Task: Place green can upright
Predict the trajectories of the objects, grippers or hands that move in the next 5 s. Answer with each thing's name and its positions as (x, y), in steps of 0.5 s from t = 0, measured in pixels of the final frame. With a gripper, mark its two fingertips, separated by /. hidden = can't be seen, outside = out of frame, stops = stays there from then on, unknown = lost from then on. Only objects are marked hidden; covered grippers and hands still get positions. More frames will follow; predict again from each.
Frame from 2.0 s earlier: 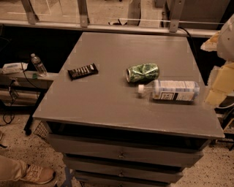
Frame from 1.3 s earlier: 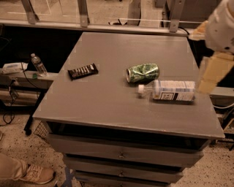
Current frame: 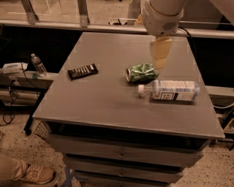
green can: (143, 73) (143, 73) (143, 73) (143, 73) (143, 73) (143, 73) (143, 73) (143, 71) (143, 68) (144, 63) (147, 54)
robot gripper: (157, 72)/(135, 26) (155, 73)/(134, 33) (152, 73)/(135, 37) (147, 75)/(135, 42) (141, 77)/(136, 47) (140, 80)/(136, 51) (139, 83)/(137, 55) (138, 83)/(137, 60) (137, 80)/(137, 62) (137, 74)/(138, 58) (140, 65)/(139, 49)

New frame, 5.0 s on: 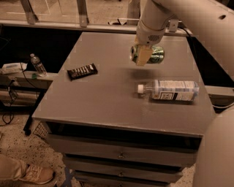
green can: (147, 54) (149, 48) (148, 47) (146, 46) (145, 44) (142, 42) (137, 41) (133, 43) (130, 45) (129, 46) (128, 47)
robot gripper: (140, 65)/(139, 49) (140, 58)/(140, 42) (138, 56)/(138, 40) (136, 54)/(138, 38) (134, 48)/(138, 33) (131, 43)/(137, 30) (127, 39)/(133, 29) (123, 41)/(131, 31) (121, 43)/(129, 33) (119, 44)/(127, 34) (118, 45)/(126, 35)

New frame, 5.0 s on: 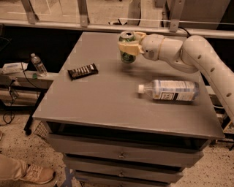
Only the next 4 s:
green can: (128, 47) (126, 50) (124, 51) (123, 52) stops
robot gripper: (118, 45)/(126, 35) (116, 47)/(125, 38) (115, 49)/(124, 39) (114, 49)/(123, 39) (111, 51)/(124, 38) (112, 60)/(130, 32) (114, 58)/(132, 31) (125, 54)/(146, 25) (136, 48)/(161, 16)

